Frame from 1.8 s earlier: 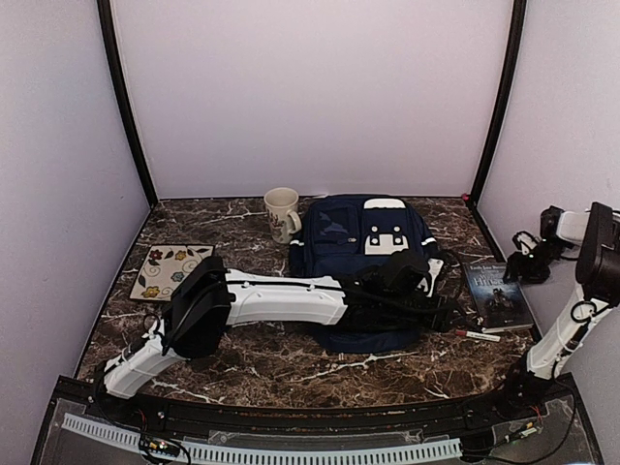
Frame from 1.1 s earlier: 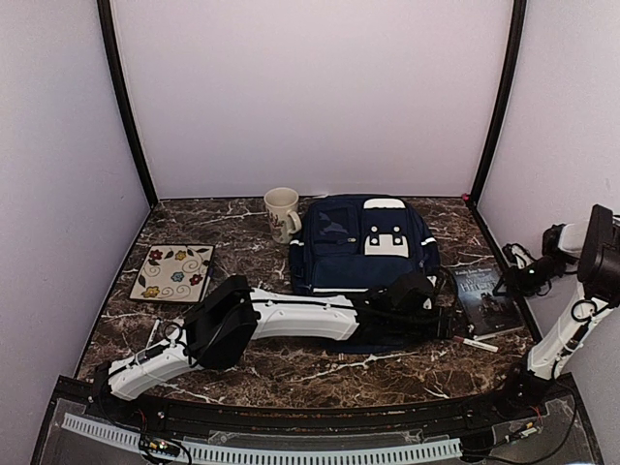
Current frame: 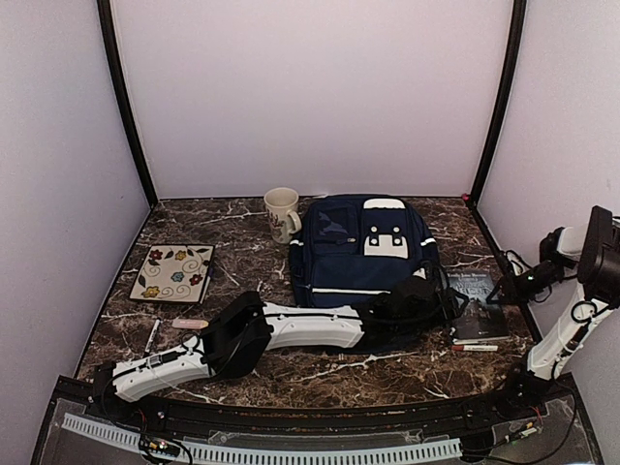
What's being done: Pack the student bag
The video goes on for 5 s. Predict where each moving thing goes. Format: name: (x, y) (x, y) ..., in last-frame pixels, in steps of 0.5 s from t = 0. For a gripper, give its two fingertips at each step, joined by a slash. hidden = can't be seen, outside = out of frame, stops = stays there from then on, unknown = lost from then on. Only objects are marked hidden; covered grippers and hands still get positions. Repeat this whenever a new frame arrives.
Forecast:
Wuthering Heights book: (478, 306) (475, 298) (466, 292) (475, 301) (482, 306) (483, 306) (477, 308) (470, 308) (464, 309) (461, 303) (466, 308)
white marker with red cap: (475, 347) (475, 347) (475, 347) (475, 348) (476, 349) (476, 349) (476, 350) (476, 351) (477, 352) (479, 355) (485, 361)
right gripper: (486, 299)/(497, 303) (489, 284)/(498, 290) (475, 269)/(481, 276) (478, 274)/(483, 281) (485, 282)/(492, 287) (492, 292)/(500, 296) (485, 300)/(495, 304) (478, 299)/(488, 302) (472, 296)/(482, 300) (465, 281)/(474, 287) (458, 282)/(467, 289)

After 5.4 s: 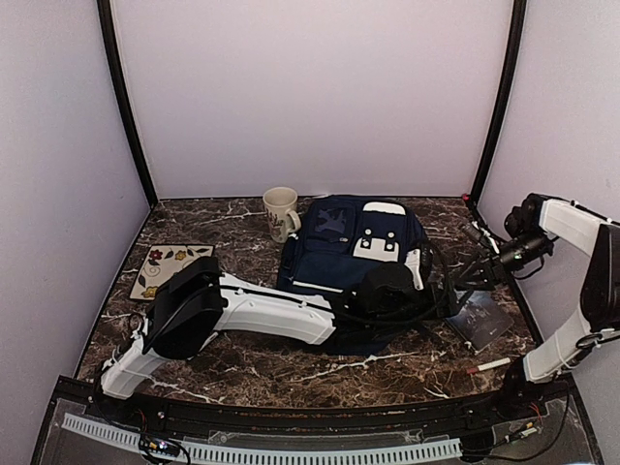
Wuthering Heights book: (469, 311) (469, 311) (469, 311) (462, 311) (452, 312) (450, 303) (457, 296) (469, 296) (463, 307) (441, 327) (419, 344)
navy blue backpack: (353, 271) (353, 271) (353, 271) (350, 272) (346, 272) (343, 273) stops
white marker with red cap: (489, 365) (492, 379) (494, 389) stops
left gripper: (474, 290)/(471, 302) (466, 299)/(462, 312) (463, 309)/(456, 321) (458, 314)/(452, 328) (454, 320)/(447, 334) (462, 322)/(456, 336) (461, 317)/(457, 331) (449, 308)/(446, 321) (434, 309)/(431, 323) (419, 319)/(416, 332) (408, 327)/(403, 337)
right gripper: (453, 283)/(462, 290) (463, 291)/(472, 297) (476, 301)/(486, 305) (471, 300)/(481, 304) (463, 296)/(472, 300) (457, 286)/(466, 291) (461, 279)/(471, 284) (474, 280)/(483, 283) (467, 295)/(477, 297) (451, 312)/(462, 314) (449, 312)/(459, 311)

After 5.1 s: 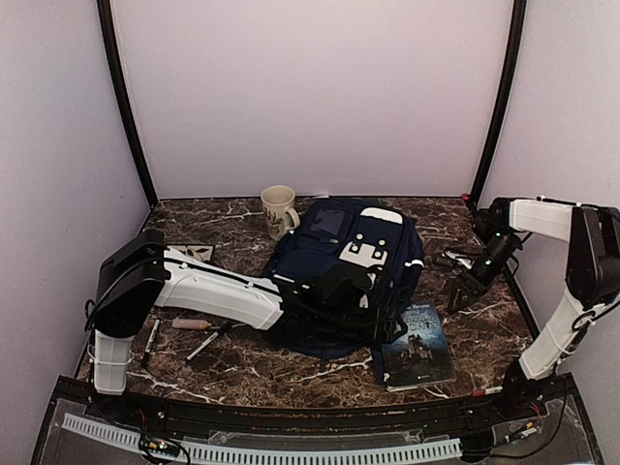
Wuthering Heights book: (417, 346) (417, 346) (417, 346) (414, 347) (433, 334) (441, 332) (441, 337) (441, 337) (443, 330) (446, 319) (431, 324)
navy blue backpack: (340, 275) (340, 275) (340, 275) (340, 275) (331, 278) (327, 280) stops
left gripper: (407, 327)/(402, 338) (413, 338)/(407, 347) (407, 342)/(400, 354) (414, 339)/(404, 353) (449, 336)/(442, 350) (458, 335)/(452, 347) (430, 340)/(424, 351) (420, 335)/(413, 347) (418, 330)/(411, 343) (422, 326)/(415, 339) (425, 329)/(417, 343)
right gripper: (449, 312)/(459, 311) (438, 310)/(449, 311) (431, 321)/(442, 323) (430, 323)/(441, 325) (427, 302)/(437, 308) (424, 296)/(432, 302) (439, 295)/(446, 299) (466, 323)/(475, 325) (479, 326)/(488, 326) (481, 310)/(490, 311) (463, 301)/(471, 303)

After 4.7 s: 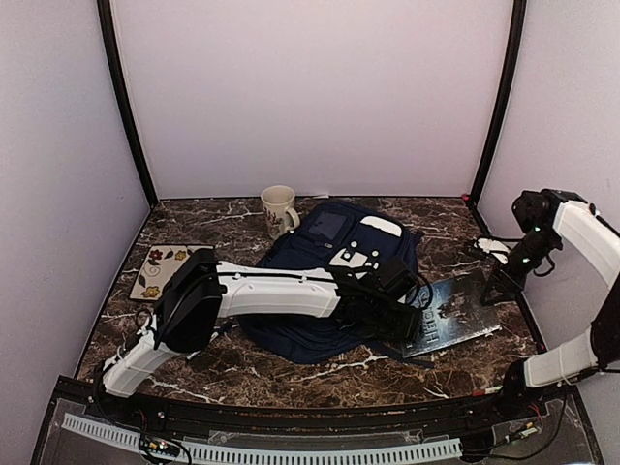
Wuthering Heights book: (448, 315) (415, 333) (383, 350) (373, 348) (363, 346) (365, 358) (368, 372) stops
navy blue backpack: (327, 280) (320, 281) (314, 283) (309, 283) (305, 284) stops
left gripper: (423, 326)/(417, 340) (426, 332)/(418, 345) (428, 337)/(417, 350) (402, 326)/(393, 337) (377, 315)/(369, 324) (372, 314)/(365, 322) (369, 315)/(364, 321) (358, 310)/(354, 316) (326, 353)/(320, 359) (336, 360)/(329, 367) (347, 362)/(338, 368)
right gripper: (481, 302)/(490, 304) (444, 300)/(453, 303) (407, 298)/(416, 301) (397, 300)/(405, 304) (386, 302)/(395, 307) (381, 299)/(390, 306) (377, 295)/(386, 304) (413, 336)/(424, 337) (399, 358)/(414, 364) (391, 365)/(409, 372) (386, 366)/(406, 373)

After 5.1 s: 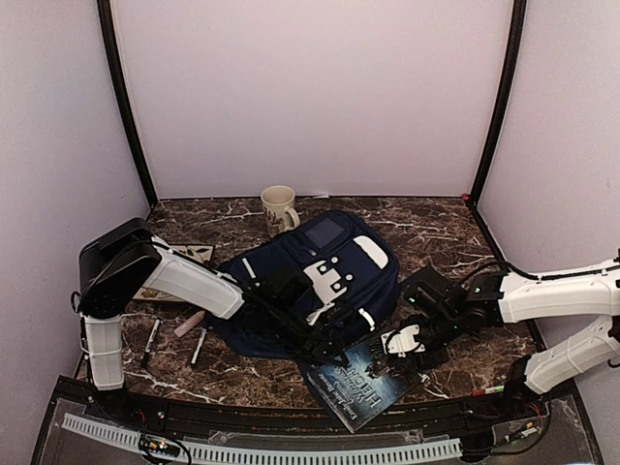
Wuthering Heights book: (368, 377) (370, 379) (364, 363) (346, 343) (333, 338) (332, 336) (342, 306) (355, 242) (361, 198) (361, 189) (363, 196)
left gripper: (349, 362)/(340, 369) (352, 365)/(343, 373) (349, 350)/(339, 357) (335, 333)/(325, 338) (321, 329)/(312, 335) (317, 318)/(306, 325) (320, 298)/(308, 313) (330, 278)/(320, 305) (348, 246)/(336, 278) (360, 214)/(347, 244) (351, 202)/(343, 227)
right gripper: (386, 366)/(405, 373) (390, 360)/(410, 367) (397, 320)/(411, 324) (393, 290)/(402, 293) (378, 301)/(387, 305) (369, 309)/(378, 312) (378, 283)/(386, 286) (396, 228)/(402, 233) (406, 193)/(411, 199) (410, 192)/(415, 197) (413, 202)/(418, 207)

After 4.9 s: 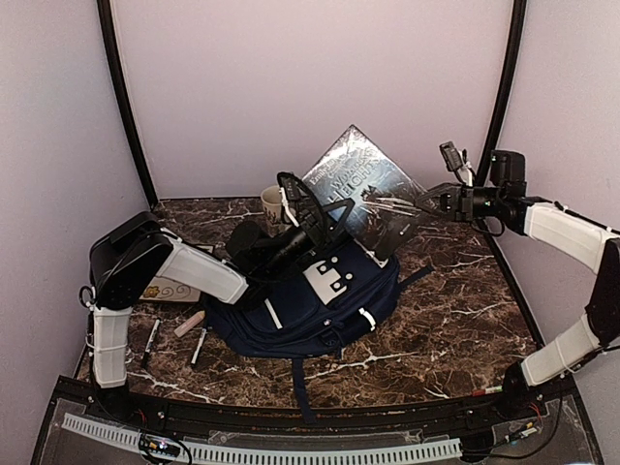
Wuthering Heights book: (364, 195) (360, 200) (351, 214) (353, 220) (354, 229) (361, 221) (373, 197) (370, 202) (365, 225) (355, 233) (347, 239)
left gripper: (354, 201)/(345, 230) (344, 203)/(335, 219) (330, 218)/(324, 227) (330, 224)/(324, 231) (321, 210)/(316, 216) (296, 190)/(294, 196) (292, 189)/(292, 200) (347, 220)/(346, 235) (346, 221)/(342, 229) (335, 221)/(331, 227) (327, 226)/(323, 230)
right gripper: (415, 201)/(419, 205) (409, 208)/(414, 213) (399, 221)/(405, 225) (400, 233)/(406, 237) (403, 242)/(408, 247) (410, 234)/(416, 239) (421, 214)/(426, 218) (420, 210)/(426, 215) (421, 200)/(431, 207) (400, 197)/(402, 219) (382, 197)/(375, 233)

